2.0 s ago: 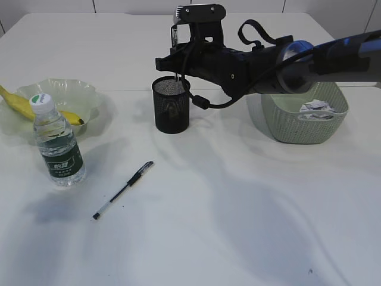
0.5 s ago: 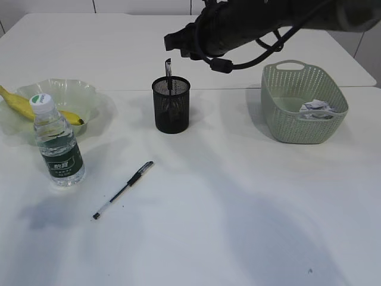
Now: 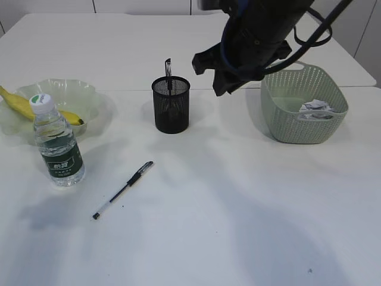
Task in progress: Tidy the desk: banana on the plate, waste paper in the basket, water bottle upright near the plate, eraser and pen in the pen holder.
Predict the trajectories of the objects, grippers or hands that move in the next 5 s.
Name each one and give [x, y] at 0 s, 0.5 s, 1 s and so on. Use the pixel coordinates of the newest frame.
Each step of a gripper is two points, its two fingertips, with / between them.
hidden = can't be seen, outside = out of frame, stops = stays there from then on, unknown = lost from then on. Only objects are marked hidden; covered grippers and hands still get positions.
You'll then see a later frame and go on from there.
robot's left gripper: outside outside outside [1, 175]/[30, 178] [60, 123]/[85, 130] [108, 133]/[129, 143] [117, 163]/[137, 173] [122, 174]/[142, 183] [124, 178]/[143, 187] stops
robot's right gripper: [218, 88]/[226, 86] [278, 92]/[292, 89] [347, 121]/[363, 120] [364, 131]/outside [367, 132]/outside stops

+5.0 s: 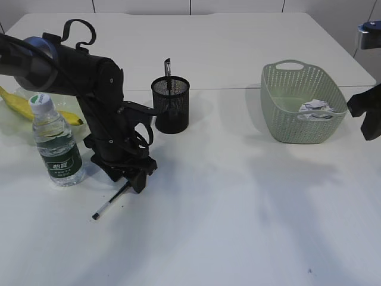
black-capped clear pen: [124, 189] [123, 190] [123, 184] [129, 142] [148, 94] [159, 43] [160, 30] [161, 36] [163, 49] [165, 57] [166, 66]
robot's left gripper: [125, 181]/[144, 190] [132, 184]/[137, 186] [133, 185]/[135, 185] [139, 138]/[141, 138] [160, 92]/[161, 93] [166, 37]/[168, 37] [167, 23]/[168, 24] [167, 29]/[169, 29] [169, 43]/[171, 43] [171, 52]/[172, 52] [172, 59]/[173, 60]

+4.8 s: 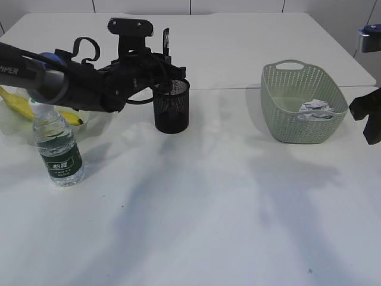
black-capped clear pen: [166, 66] [166, 67] [176, 94] stops
robot's left gripper: [172, 60]/[173, 60] [170, 62]/[175, 62] [170, 63]/[176, 63] [169, 56]/[175, 57] [157, 59]/[170, 60] [82, 64]/[104, 64] outside outside outside outside outside
robot's right gripper: [372, 138]/outside [372, 138]/outside [372, 138]/outside [373, 138]/outside [373, 138]/outside [373, 138]/outside [366, 132]/outside [360, 143]/[380, 139] [367, 144]/outside outside outside

